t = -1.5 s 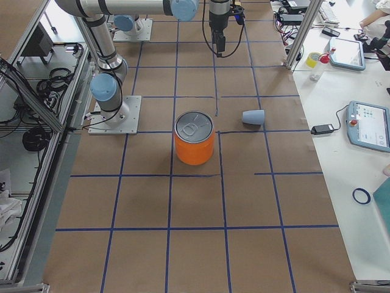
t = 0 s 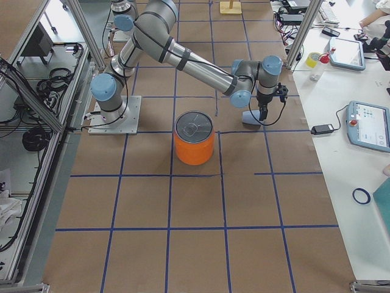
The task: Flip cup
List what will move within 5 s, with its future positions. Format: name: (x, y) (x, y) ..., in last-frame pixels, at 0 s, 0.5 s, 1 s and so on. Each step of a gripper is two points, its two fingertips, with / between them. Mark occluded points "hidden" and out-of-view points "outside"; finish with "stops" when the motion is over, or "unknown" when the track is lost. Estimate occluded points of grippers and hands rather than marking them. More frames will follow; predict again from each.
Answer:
light blue cup: (253, 117) (253, 117) (253, 115) (244, 92) (236, 69) (228, 58) (220, 56) (217, 55) stops
left gripper: (263, 121)/(262, 113) (263, 123)/(262, 115) (261, 122)/(261, 115) (254, 96)/(251, 90) (246, 70)/(240, 64) (236, 57)/(229, 53) (226, 51)/(217, 50) (223, 49)/(213, 49) (224, 44)/(213, 44) (227, 35)/(215, 35) (228, 29)/(216, 28)

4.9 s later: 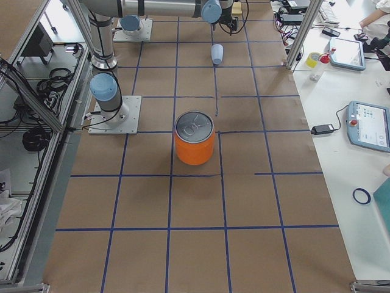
light blue cup: (217, 54) (217, 54) (217, 54) (217, 54) (217, 54) (217, 54) (219, 49) (222, 43) (228, 34) (235, 25) (238, 22)
left gripper: (229, 28)/(216, 27) (224, 34)/(215, 32) (219, 40)/(214, 37) (214, 46)/(213, 41) (213, 47)/(212, 42) stops
right gripper: outside outside outside (220, 40)/(220, 35) (218, 49)/(218, 44) (218, 52)/(218, 48) (221, 48)/(221, 44) (225, 42)/(225, 39) (231, 34)/(231, 30) (237, 25)/(237, 22) (238, 22)/(237, 18)

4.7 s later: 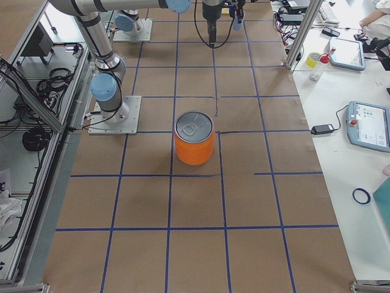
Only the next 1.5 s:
right gripper: (239, 23)/(239, 19) (237, 21)/(236, 17) (235, 19)/(234, 15) (232, 18)/(232, 13)

